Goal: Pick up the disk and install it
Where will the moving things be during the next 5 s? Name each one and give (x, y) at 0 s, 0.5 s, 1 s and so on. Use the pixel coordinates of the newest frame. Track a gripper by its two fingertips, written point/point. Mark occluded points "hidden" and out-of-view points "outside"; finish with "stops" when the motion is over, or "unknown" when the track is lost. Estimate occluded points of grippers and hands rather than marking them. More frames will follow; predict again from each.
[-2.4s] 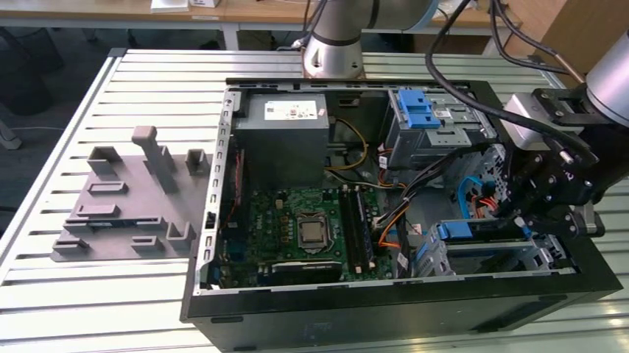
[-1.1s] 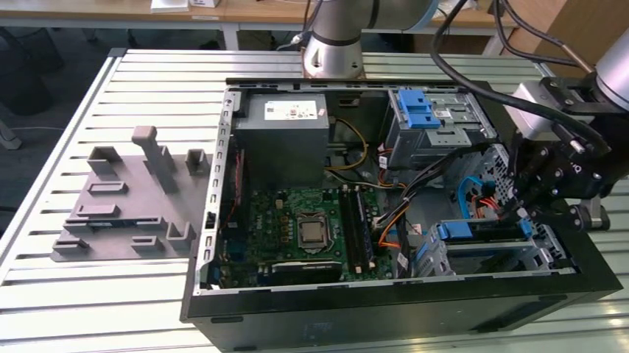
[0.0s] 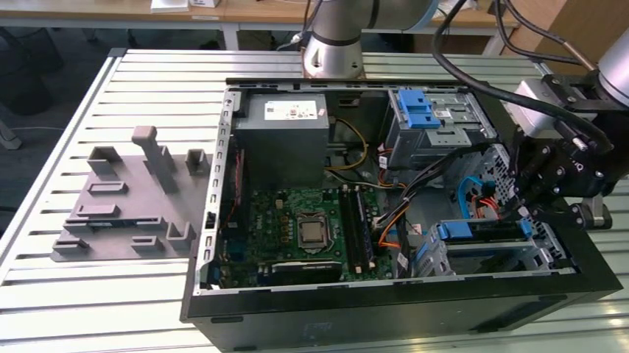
gripper: (511, 215)/(511, 215) (513, 213)/(513, 213) (514, 210)/(514, 211) (510, 208)/(510, 208) (503, 206)/(504, 206) (496, 203)/(496, 204) (495, 198)/(495, 199) (495, 195)/(495, 195) (492, 189)/(493, 190) (490, 184)/(490, 185) (489, 181)/(489, 182)

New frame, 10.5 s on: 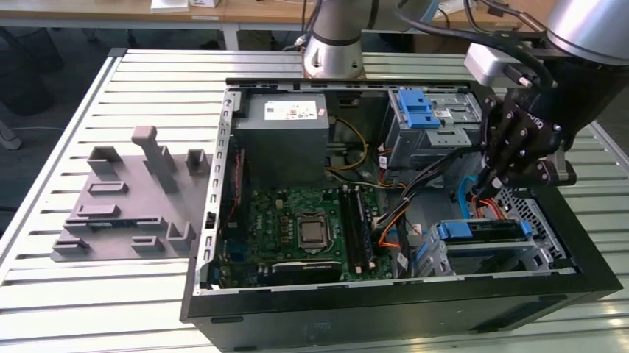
gripper: (484, 188)/(487, 192) (486, 193)/(488, 198) (487, 200)/(490, 204) (488, 205)/(491, 210) (489, 210)/(491, 214) (489, 211)/(491, 216) (489, 214)/(491, 218) stops

